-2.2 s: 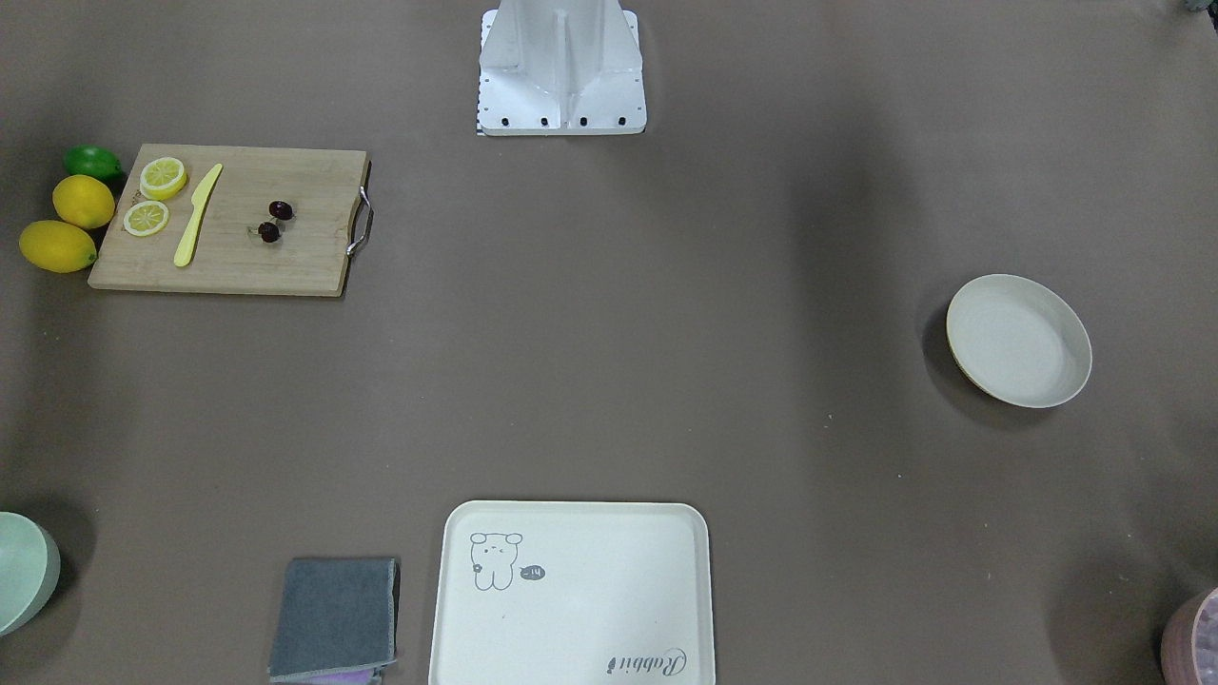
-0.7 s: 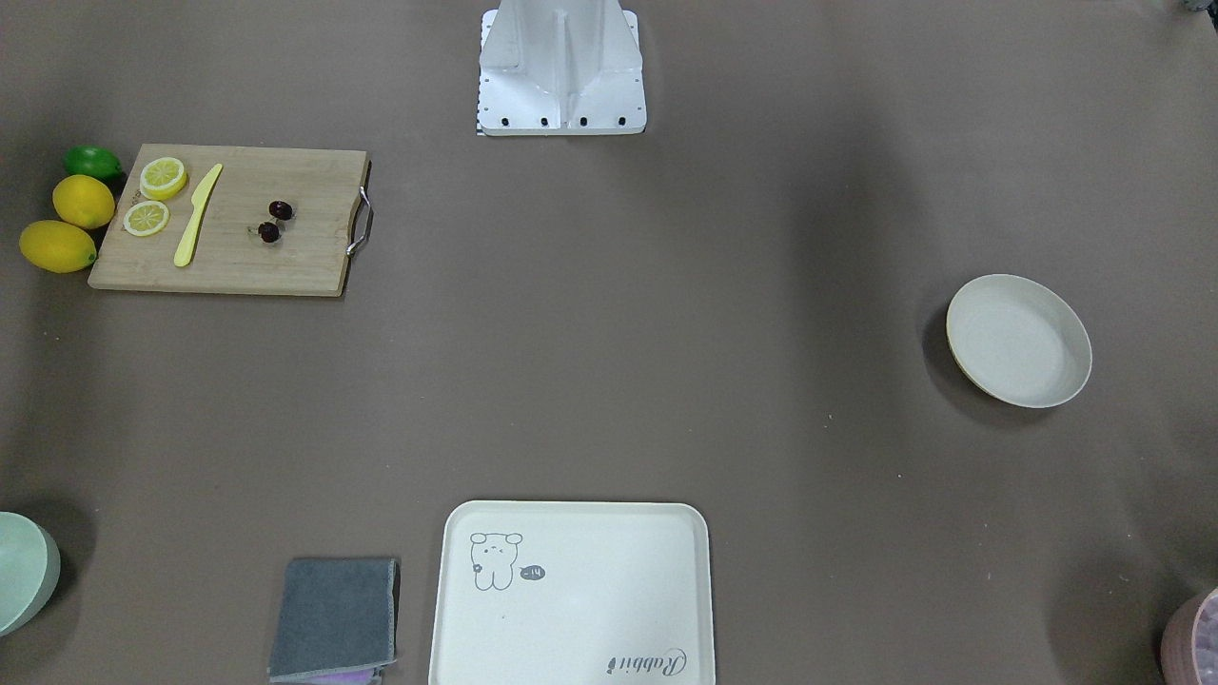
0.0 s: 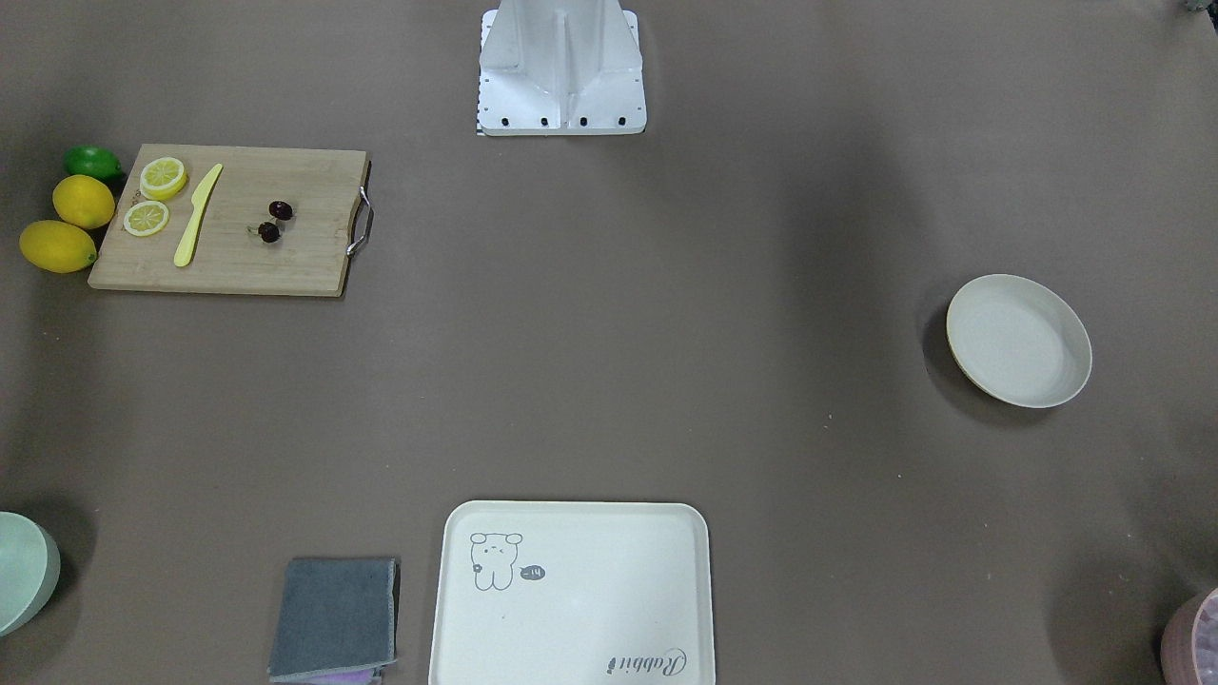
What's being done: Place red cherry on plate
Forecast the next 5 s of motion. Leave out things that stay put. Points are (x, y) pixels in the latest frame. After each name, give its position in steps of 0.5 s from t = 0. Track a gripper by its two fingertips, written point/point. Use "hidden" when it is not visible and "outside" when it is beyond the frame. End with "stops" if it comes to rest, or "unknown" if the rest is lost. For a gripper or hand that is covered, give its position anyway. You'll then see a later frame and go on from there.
round cream plate: (1018, 341) (1018, 341) (1018, 341) (1018, 341) (1018, 341) (1015, 341) (1006, 343) (997, 344) (1000, 351) (979, 356) (813, 344)
robot's left gripper: outside outside outside/(1200, 270) (1172, 336)/(1112, 320) (1119, 360)/(1060, 345) (1101, 365)/(1052, 352) (1073, 362)/(1069, 361) (1064, 358)/(1061, 357) (1097, 358)/(1095, 357) (1072, 360)/(1070, 359) (881, 346)/(878, 346)

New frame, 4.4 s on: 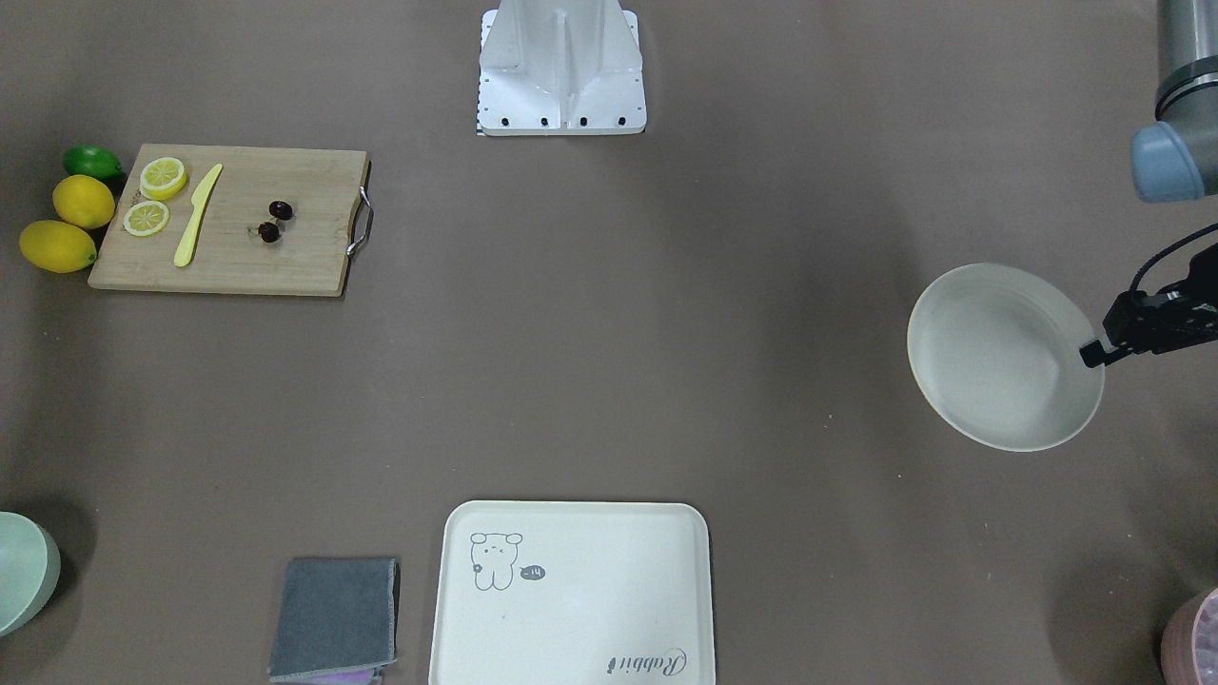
round cream plate: (1005, 358) (840, 346) (674, 334) (620, 320) (595, 305) (571, 291) stops
robot's left gripper: (1085, 362)/(1082, 362) (914, 348)/(911, 348) (741, 328)/(738, 328) (664, 294)/(662, 294) (647, 281)/(645, 281) (639, 281)/(636, 281) (655, 291)/(631, 292) (755, 279)/(693, 281) (971, 292)/(899, 287) (1214, 272)/(1136, 258) outside/(1189, 228)

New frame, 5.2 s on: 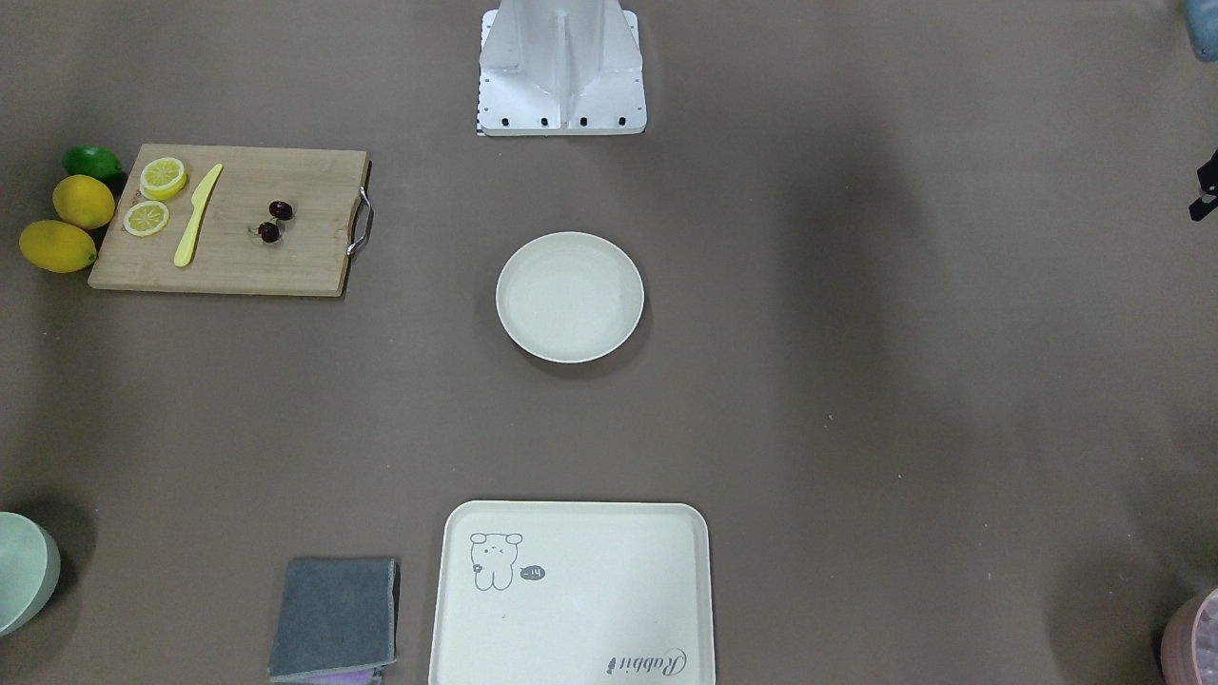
pair of dark red cherries: (274, 221) (274, 221) (274, 221) (274, 221) (274, 221) (275, 221) (278, 223) (280, 224) (304, 227) (345, 232) (392, 241)
robot's right gripper: outside (15, 238)/outside (201, 217)/(125, 218) (285, 224)/(215, 216) (309, 219)/(241, 210) (319, 211)/(255, 201) (316, 212)/(254, 206) (327, 219)/(278, 216) (314, 223)/(295, 222) (345, 237)/(330, 236) (437, 227)/(420, 224)

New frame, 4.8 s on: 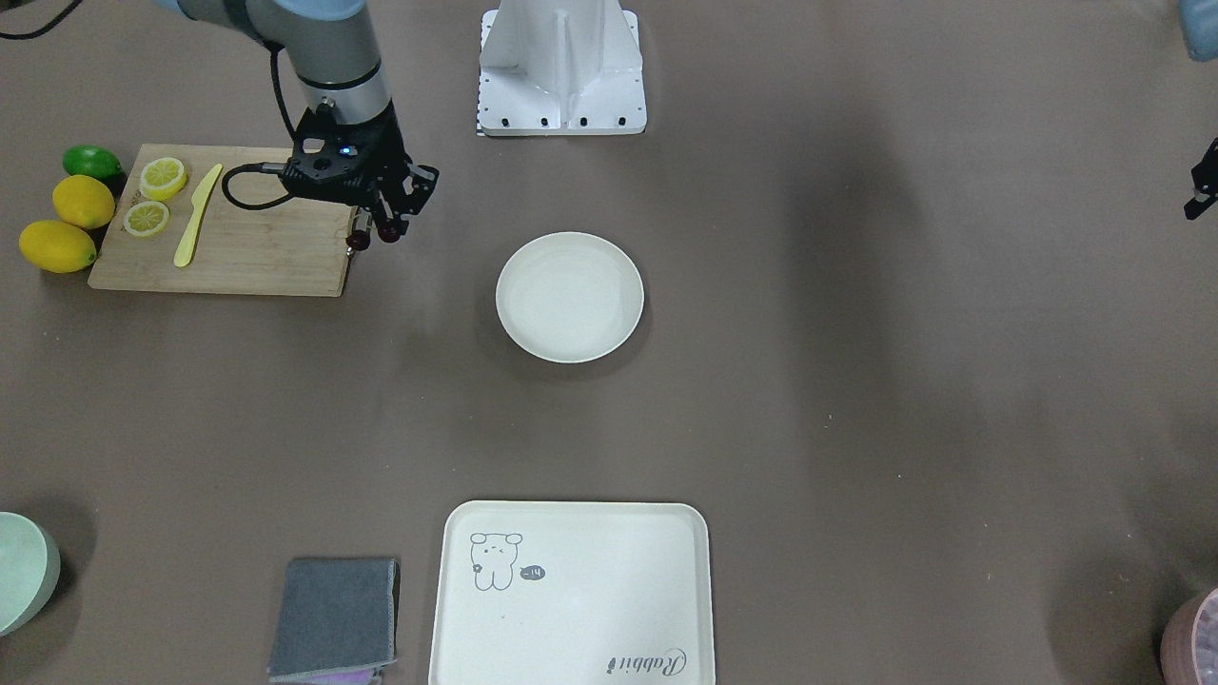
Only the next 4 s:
pair of dark red cherries: (373, 236) (432, 252) (490, 269) (537, 282) stops
robot's right gripper: (403, 232)/(386, 230) (497, 229)/(480, 227) (548, 265)/(533, 262) (560, 282)/(545, 280) (581, 282)/(530, 274) (501, 296)/(431, 290) (326, 333)/(240, 332) (107, 340)/(8, 344) outside

